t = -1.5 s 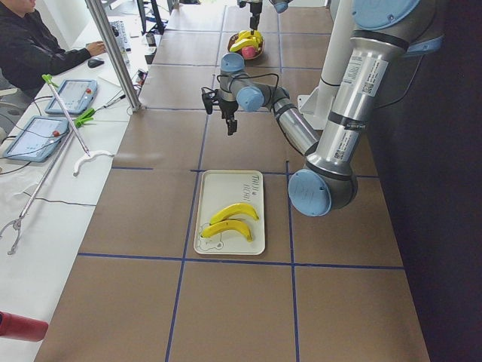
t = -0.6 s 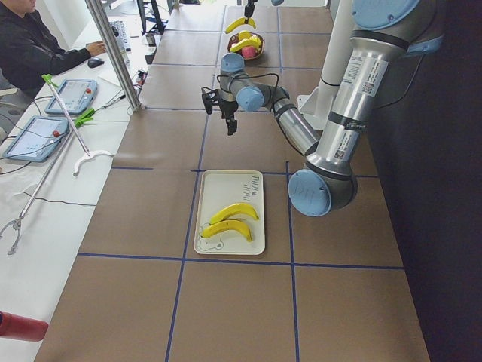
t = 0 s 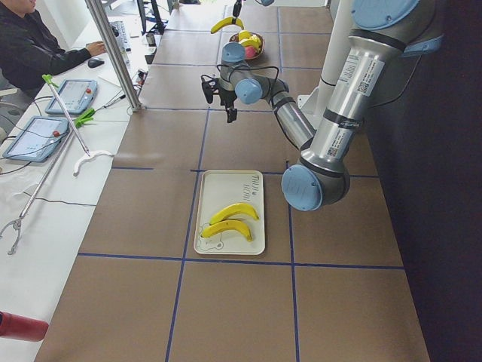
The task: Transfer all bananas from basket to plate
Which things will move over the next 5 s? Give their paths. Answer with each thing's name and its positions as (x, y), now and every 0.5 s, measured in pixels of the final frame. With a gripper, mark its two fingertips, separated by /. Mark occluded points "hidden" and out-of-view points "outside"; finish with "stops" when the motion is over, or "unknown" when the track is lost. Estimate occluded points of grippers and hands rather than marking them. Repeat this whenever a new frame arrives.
yellow banana: (227, 23) (225, 40) (223, 56) (231, 60) (239, 64) (242, 66) (241, 68) (236, 73) (236, 118) (236, 162) (234, 182)
robot's left gripper: (230, 122)/(223, 106) (232, 105)/(224, 87) (230, 93)/(220, 76) (228, 81)/(215, 65) (232, 75)/(220, 59) (235, 74)/(225, 61) (230, 70)/(226, 64) (226, 80)/(222, 74) (224, 125)/(222, 119) (228, 170)/(226, 164) (222, 192)/(220, 186)
robot's right gripper: (234, 23)/(235, 23) (225, 39)/(225, 37) (235, 57)/(236, 56) (245, 65)/(245, 64) (247, 66)/(247, 65) (247, 66)/(247, 65) (248, 64)/(248, 63) (251, 56)/(250, 54) (244, 42)/(245, 41) (242, 40)/(243, 39) (243, 39)/(244, 37)

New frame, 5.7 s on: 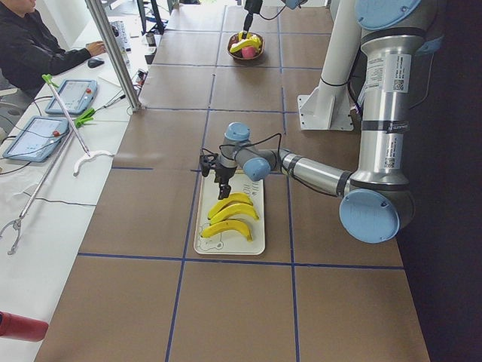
bright yellow banana: (244, 44) (244, 44) (244, 44) (244, 44) (244, 44) (244, 44) (245, 44) (240, 39) (235, 34) (238, 46) (243, 61)
robot's left gripper: (221, 198)/(217, 182) (223, 170)/(219, 153) (226, 132)/(220, 117) (231, 122)/(225, 107) (235, 119)/(228, 104) (235, 118)/(228, 103) (235, 118)/(228, 103) (235, 116)/(228, 100) (234, 101)/(228, 83) (233, 89)/(226, 70) (234, 82)/(226, 62)
robot's right gripper: (242, 38)/(243, 36) (244, 34)/(244, 30) (249, 30)/(247, 24) (252, 35)/(248, 31) (250, 38)/(246, 34) (251, 42)/(247, 38) (251, 44)/(248, 41) (248, 39)/(247, 37) (243, 33)/(242, 32) (236, 38)/(236, 38) (244, 57)/(243, 57)

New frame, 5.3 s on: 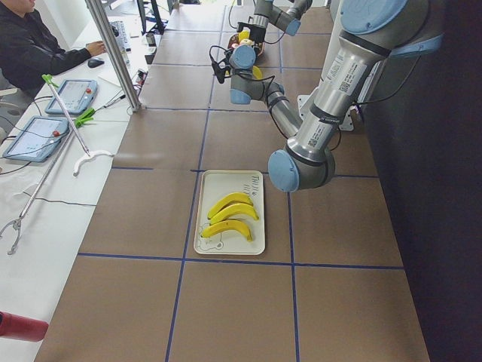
bright yellow banana: (246, 71) (247, 72) (247, 72) (248, 73) (244, 80) (239, 88) (234, 98) (230, 132) (226, 165) (224, 179) (224, 180)
robot's left gripper: (236, 79)/(228, 61) (242, 82)/(234, 64) (243, 80)/(236, 62) (243, 79)/(236, 63) (240, 76)/(237, 68) (238, 77)/(235, 71) (227, 100)/(225, 94) (219, 144)/(218, 138) (217, 170)/(216, 164) (218, 179)/(214, 163) (217, 169)/(214, 151)
robot's right gripper: (249, 68)/(248, 68) (251, 71)/(249, 70) (251, 71)/(250, 71) (252, 71)/(251, 70) (253, 71)/(251, 71) (253, 69)/(250, 68) (255, 58)/(252, 57) (246, 45)/(245, 43) (242, 42)/(242, 41) (237, 38)/(236, 34) (226, 21)/(224, 15)

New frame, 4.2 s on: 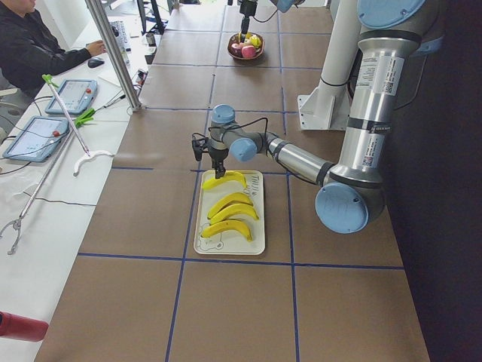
robot's left gripper: (218, 178)/(215, 168) (218, 174)/(214, 157) (215, 172)/(215, 154) (209, 203)/(213, 180) (210, 251)/(215, 224) (217, 265)/(221, 237) (219, 267)/(222, 239) stops
robot's right gripper: (241, 42)/(241, 39) (232, 32)/(231, 27) (224, 14)/(221, 7) (232, 1)/outside outside outside outside stops

